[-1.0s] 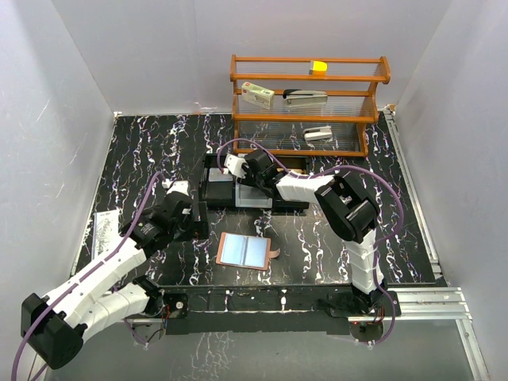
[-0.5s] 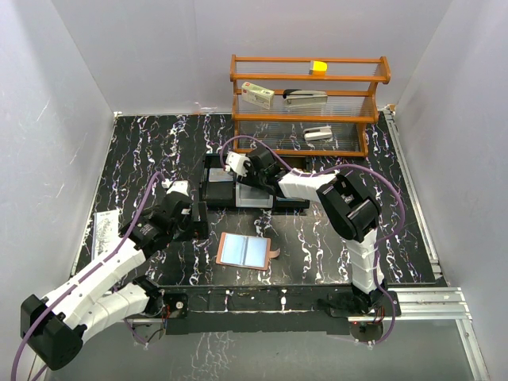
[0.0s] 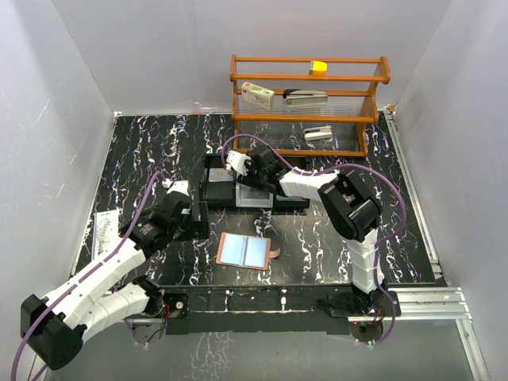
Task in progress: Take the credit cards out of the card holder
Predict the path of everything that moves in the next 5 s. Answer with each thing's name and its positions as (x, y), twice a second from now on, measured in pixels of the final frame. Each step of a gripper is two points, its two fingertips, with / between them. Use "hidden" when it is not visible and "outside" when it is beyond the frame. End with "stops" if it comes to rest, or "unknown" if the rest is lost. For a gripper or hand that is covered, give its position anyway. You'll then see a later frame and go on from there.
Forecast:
robot's left gripper: (182, 228)/(210, 227) (185, 228)/(212, 227) (187, 228)/(214, 228) (192, 229)/(218, 229) (212, 237)/(232, 236) (215, 238)/(235, 236) (211, 233)/(230, 232) (225, 244)/(240, 243) (228, 252)/(238, 250) (229, 252)/(237, 251) (224, 249)/(236, 249)
robot's right gripper: (255, 177)/(259, 164) (255, 177)/(260, 164) (255, 179)/(261, 164) (253, 170)/(264, 153) (262, 187)/(276, 189) (257, 228)/(269, 232) (253, 229)/(270, 233) (247, 244)/(260, 247) (248, 247)/(260, 250) (246, 247)/(259, 249) (253, 249)/(266, 251)

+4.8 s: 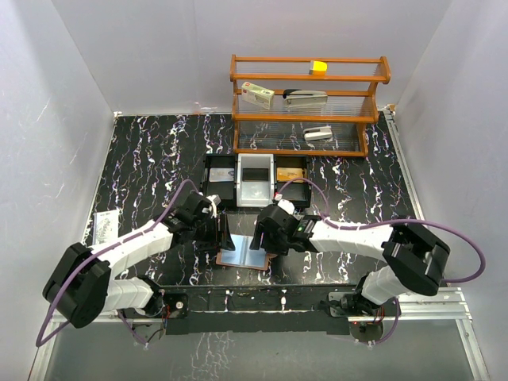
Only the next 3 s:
robot's left gripper: (223, 248)/(235, 247) (228, 252)/(235, 252) (232, 254)/(237, 253) (219, 249)/(231, 249) (227, 251)/(232, 251) (206, 234)/(230, 233) (169, 190)/(199, 181)
robot's right gripper: (252, 247)/(266, 250) (252, 250)/(260, 251) (249, 251)/(253, 252) (249, 251)/(254, 252) (249, 251)/(254, 252) (255, 232)/(275, 234) (284, 174)/(316, 174)

